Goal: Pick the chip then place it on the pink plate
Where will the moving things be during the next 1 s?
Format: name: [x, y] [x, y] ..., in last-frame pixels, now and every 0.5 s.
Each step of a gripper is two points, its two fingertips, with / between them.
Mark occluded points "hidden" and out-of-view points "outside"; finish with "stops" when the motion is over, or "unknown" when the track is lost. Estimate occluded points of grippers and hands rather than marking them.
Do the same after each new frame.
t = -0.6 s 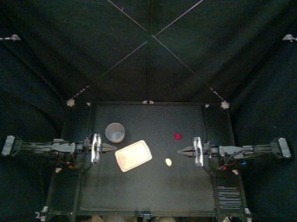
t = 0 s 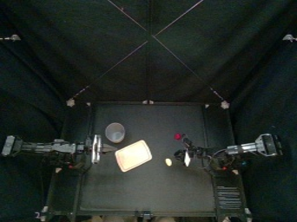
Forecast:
right gripper: [175, 158]/[174, 154] [171, 163]/[171, 159] [167, 165]/[166, 160]

